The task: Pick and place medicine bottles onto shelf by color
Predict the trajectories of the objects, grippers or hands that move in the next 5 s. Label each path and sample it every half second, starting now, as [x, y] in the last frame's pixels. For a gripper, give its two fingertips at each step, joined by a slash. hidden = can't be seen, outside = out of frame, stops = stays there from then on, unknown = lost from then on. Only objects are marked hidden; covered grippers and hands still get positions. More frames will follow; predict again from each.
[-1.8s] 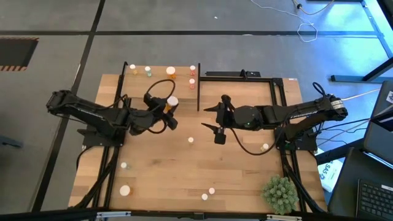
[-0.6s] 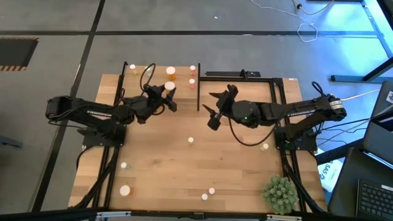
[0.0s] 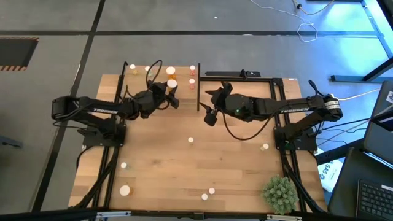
robot's left gripper: [172, 81]/[178, 85] [174, 81]/[180, 85] [171, 79]/[177, 83] [171, 79]/[177, 83] [171, 79]/[177, 83] [170, 79]/[176, 83] [170, 79]/[176, 82] [169, 78]/[178, 83] [172, 73]/[181, 79] [170, 68]/[179, 75] [149, 74]/[159, 82]

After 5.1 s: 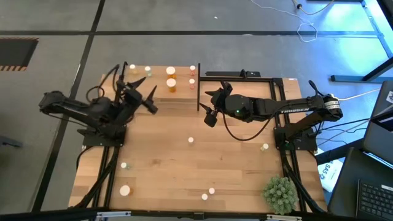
robot's left gripper: [145, 76]/[156, 83] [135, 81]/[145, 92] [138, 102]/[144, 114] [137, 127]/[135, 142] [132, 133]/[128, 144] [119, 143]/[124, 150] [123, 158]/[130, 164] [121, 160]/[128, 166] [121, 161]/[128, 166] [123, 163]/[130, 168] [122, 164]/[128, 170]
robot's right gripper: [199, 103]/[205, 93] [199, 103]/[205, 93] [199, 103]/[205, 93] [199, 103]/[205, 93] [199, 103]/[205, 93] [199, 103]/[205, 93] [199, 103]/[205, 93] [198, 107]/[203, 96] [198, 111]/[201, 100] stops

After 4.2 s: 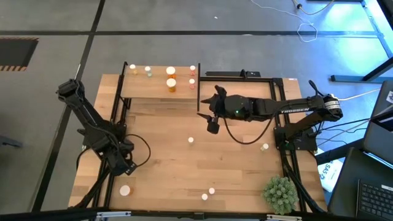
robot's left gripper: [122, 162]/[129, 167] [124, 163]/[130, 169] [122, 164]/[128, 170] [122, 164]/[128, 169] [123, 165]/[127, 168] [124, 167]/[127, 170] [127, 159]/[130, 162] [137, 131]/[140, 134] [148, 104]/[150, 107] [151, 85]/[153, 89] [149, 82]/[152, 85]

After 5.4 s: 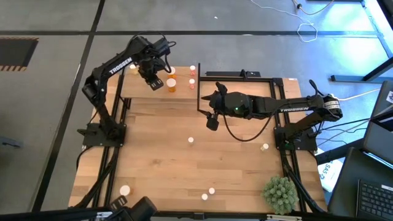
robot's left gripper: [149, 81]/[151, 84] [149, 82]/[152, 85] [149, 81]/[151, 84] [149, 81]/[151, 84] [148, 80]/[151, 83] [148, 79]/[151, 84] [147, 79]/[151, 84] [149, 74]/[152, 79] [159, 77]/[161, 83] [168, 102]/[168, 109] [173, 116]/[173, 122]

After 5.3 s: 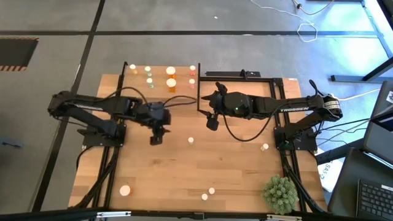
robot's left gripper: [171, 125]/[171, 131] [180, 133]/[180, 139] [187, 137]/[187, 143] [189, 137]/[189, 143] [188, 136]/[189, 141] [189, 134]/[190, 139] stops

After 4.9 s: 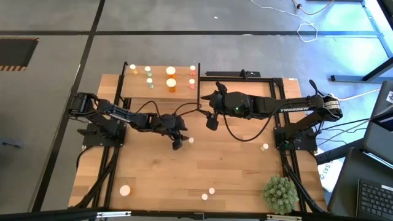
robot's left gripper: [188, 130]/[190, 138] [188, 134]/[189, 141] [188, 137]/[188, 144] [190, 135]/[190, 143] [191, 135]/[191, 144] [192, 135]/[191, 144] [193, 137]/[192, 146] [193, 137]/[192, 146] [192, 138]/[192, 145] [192, 139]/[192, 144] [193, 137]/[193, 141]

